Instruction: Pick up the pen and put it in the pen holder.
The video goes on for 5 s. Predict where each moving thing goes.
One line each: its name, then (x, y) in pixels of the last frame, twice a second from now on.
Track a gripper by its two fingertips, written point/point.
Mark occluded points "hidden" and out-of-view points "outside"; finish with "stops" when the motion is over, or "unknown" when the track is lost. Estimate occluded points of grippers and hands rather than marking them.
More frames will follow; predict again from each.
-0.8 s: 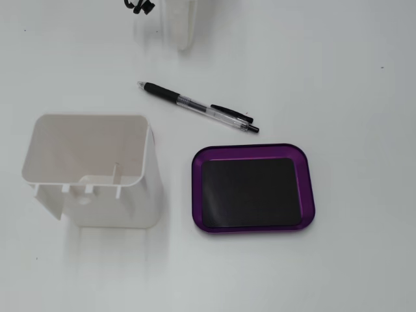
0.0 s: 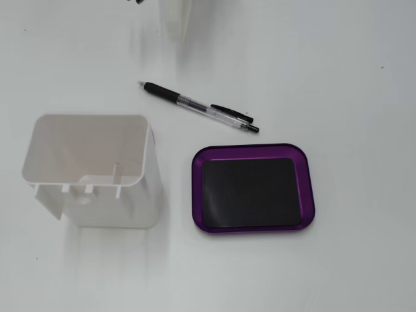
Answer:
black and clear pen: (199, 107) (199, 107) (199, 107) (199, 107) (199, 107) (199, 107) (199, 108) (199, 109) (199, 101) (183, 55) (109, 36)
white robot gripper: (174, 41)/(183, 36) (160, 74)/(176, 52) (203, 120)/(218, 83) (172, 122)/(198, 84) (190, 124)/(210, 93) (207, 125)/(222, 101) (199, 129)/(214, 104) (194, 129)/(208, 107) (196, 111)/(204, 100) (178, 62)/(188, 54) (88, 41)/(116, 33)

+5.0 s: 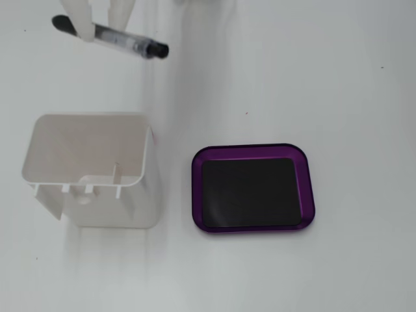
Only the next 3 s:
black and clear pen: (109, 36) (99, 139) (102, 148) (105, 158) (105, 164) (112, 157) (115, 155)
white robot gripper: (88, 41)/(116, 33) (74, 140)/(106, 132) (80, 149)/(110, 143) (85, 159)/(114, 154) (87, 166)/(115, 162) (48, 168)/(114, 159) (8, 118)/(92, 112)

